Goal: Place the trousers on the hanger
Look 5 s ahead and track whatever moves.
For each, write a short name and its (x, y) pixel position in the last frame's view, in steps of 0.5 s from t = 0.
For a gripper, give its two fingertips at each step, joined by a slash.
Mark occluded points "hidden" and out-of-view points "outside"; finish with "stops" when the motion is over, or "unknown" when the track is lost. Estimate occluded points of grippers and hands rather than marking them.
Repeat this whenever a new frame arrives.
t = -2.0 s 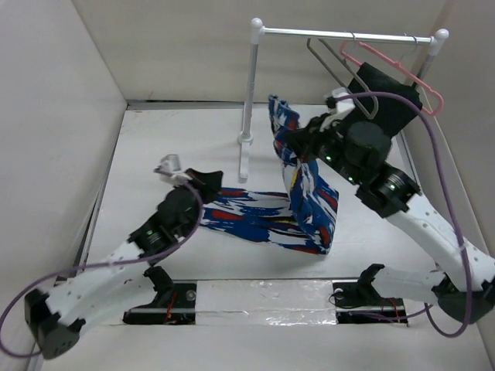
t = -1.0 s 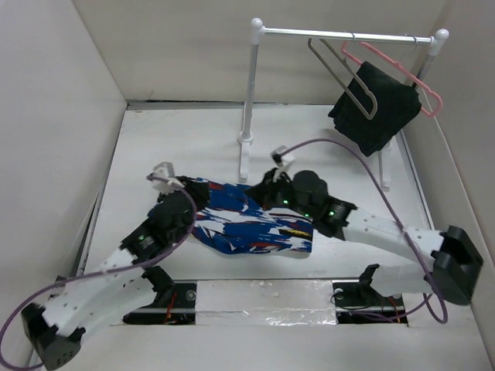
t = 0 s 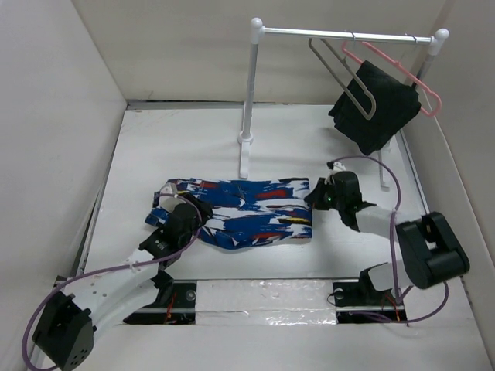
grey hanger: (343, 77) (343, 77) (343, 77) (343, 77) (343, 77) (340, 77) (337, 78) (336, 88) (320, 140) (310, 168) (311, 168)
robot's left gripper: (200, 210)/(209, 204) (214, 204)/(216, 203) (235, 200)/(236, 199) (250, 201)/(252, 201) (249, 209)/(251, 209) (245, 210)/(247, 210) (246, 209)/(249, 209) (257, 190)/(263, 191) (300, 184)/(308, 185) (320, 182)/(329, 182) (321, 180)/(330, 179)
robot's right gripper: (303, 198)/(303, 198) (302, 180)/(304, 179) (299, 230)/(299, 230) (331, 144)/(331, 144) (364, 78)/(388, 78) (358, 100)/(360, 100) (345, 98)/(345, 98) (350, 116)/(350, 116) (330, 174)/(330, 174) (324, 194)/(324, 194) (324, 194)/(324, 194)

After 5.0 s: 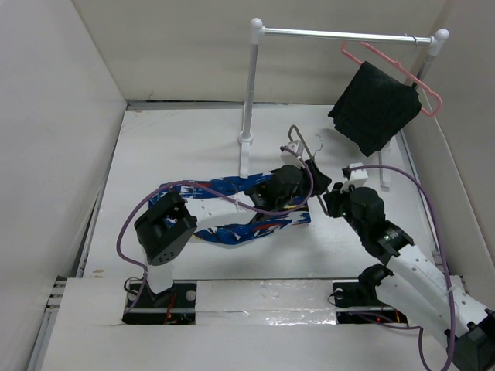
grey hanger: (311, 169) (313, 158) (304, 176) (309, 186) (309, 190) (310, 195) (309, 200) (306, 204) (306, 201) stops
robot's left gripper: (321, 180)/(330, 179) (327, 180)/(330, 180) (306, 200)/(308, 199) (310, 212)/(312, 212) (315, 219)/(316, 219) (310, 220)/(312, 220) (305, 224)/(307, 224) (304, 223)/(307, 223) (305, 219)/(307, 218) stops
robot's right gripper: (324, 194)/(324, 194) (320, 196)/(320, 196) (315, 203)/(331, 200) (307, 202)/(318, 199) (306, 193)/(312, 191) (314, 188)/(315, 188) (313, 199)/(328, 196) (311, 202)/(313, 201) (298, 198)/(305, 197) (298, 196)/(298, 196) (305, 189)/(305, 189)

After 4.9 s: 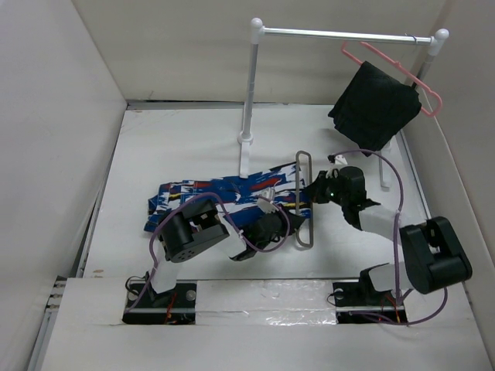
blue patterned trousers: (231, 204) (239, 203) (248, 201) (257, 199) (269, 196) (277, 194) (278, 196) (272, 206) (268, 210) (264, 208) (263, 208)
grey hanger: (304, 199) (307, 199) (309, 199) (305, 199) (292, 200) (278, 201) (271, 201) (269, 197) (267, 197) stops
robot's left gripper: (301, 218)/(303, 217) (302, 218)/(304, 218) (302, 217)/(303, 217) (300, 216)/(301, 216) (293, 219)/(295, 218) (273, 219)/(275, 218) (270, 215)/(272, 215) (267, 214)/(269, 214) (264, 217)/(267, 217) stops
robot's right gripper: (302, 190)/(302, 190) (315, 194)/(315, 194) (320, 195)/(320, 195) (331, 190)/(331, 190) (334, 186)/(334, 186) (354, 181)/(354, 181) (356, 181)/(356, 181) (324, 175)/(342, 173) (275, 196)/(276, 196) (260, 202)/(266, 201) (251, 206)/(256, 205)

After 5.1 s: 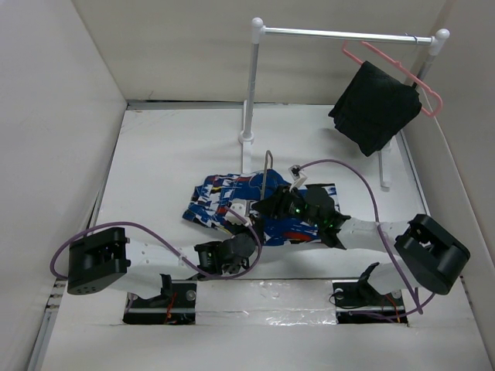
blue patterned trousers: (264, 208) (263, 198) (269, 177) (287, 132) (284, 112) (291, 99) (298, 90) (297, 96) (297, 104) (298, 95) (294, 82)
grey hanger: (265, 197) (263, 187) (270, 167) (289, 115) (290, 93) (294, 78) (300, 66) (301, 72) (300, 81) (300, 74) (302, 60)
robot's left gripper: (261, 217)/(264, 217) (261, 214)/(264, 214) (250, 192)/(256, 193) (216, 193)/(221, 192) (216, 197)/(220, 196) (219, 197)/(224, 197) (221, 199)/(226, 198) stops
robot's right gripper: (251, 206)/(256, 205) (249, 206)/(250, 207) (261, 179)/(261, 179) (275, 127)/(276, 127) (277, 100)/(277, 101) (286, 79)/(285, 80) (292, 63)/(292, 64) (292, 70)/(292, 71) (292, 80)/(292, 82) (290, 76)/(289, 77) (290, 63)/(289, 64)

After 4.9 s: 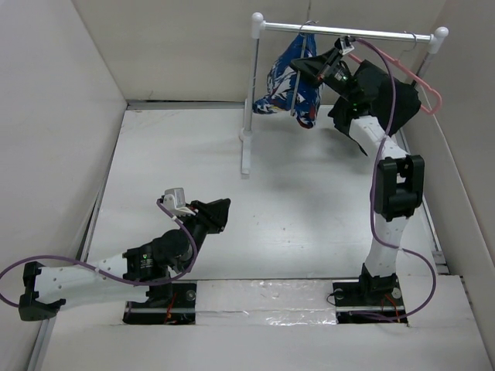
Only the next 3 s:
blue patterned trousers: (292, 82) (299, 83) (302, 83) (305, 97) stops
grey hanger: (302, 60) (304, 60) (308, 60) (308, 69) (308, 71) (311, 76) (314, 80)
robot's left gripper: (223, 199)/(229, 199) (223, 199)/(229, 199) (225, 198)/(230, 197) (227, 198)/(232, 197) (231, 196)/(237, 196) (234, 196)/(247, 195) (213, 203)/(224, 201)
robot's right gripper: (291, 61)/(290, 62) (294, 62)/(293, 63) (301, 57)/(300, 58) (309, 66)/(303, 72) (322, 87)/(317, 92) (313, 130)/(322, 122) (344, 187)/(369, 176)

